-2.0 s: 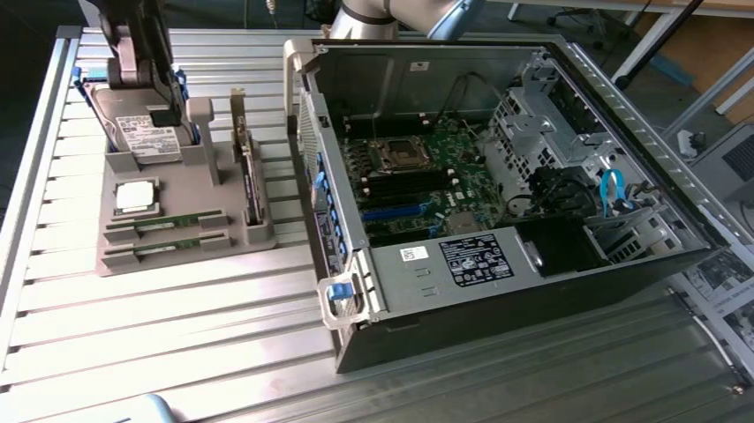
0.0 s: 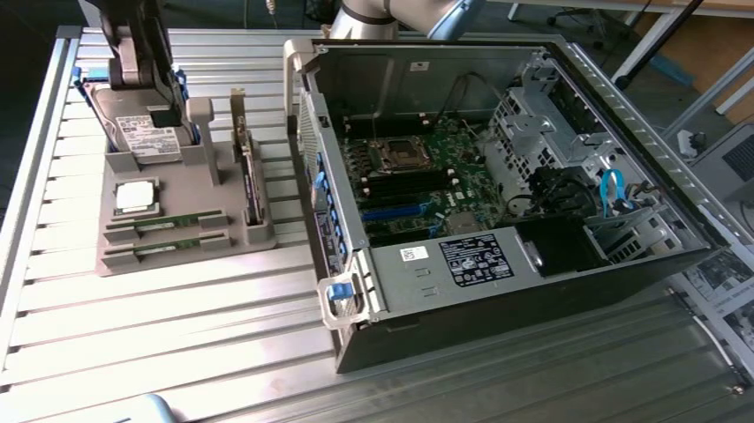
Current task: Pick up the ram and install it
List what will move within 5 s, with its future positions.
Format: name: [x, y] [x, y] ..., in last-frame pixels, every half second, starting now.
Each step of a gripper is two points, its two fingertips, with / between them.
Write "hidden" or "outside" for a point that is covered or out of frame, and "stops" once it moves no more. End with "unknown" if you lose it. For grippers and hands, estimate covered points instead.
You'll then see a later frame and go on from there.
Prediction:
gripper: [170, 121]/[170, 122] [170, 117]/[170, 127] [170, 114]/[170, 129] [168, 114]/[168, 130] [166, 116]/[166, 131] [165, 117]/[165, 132] stops

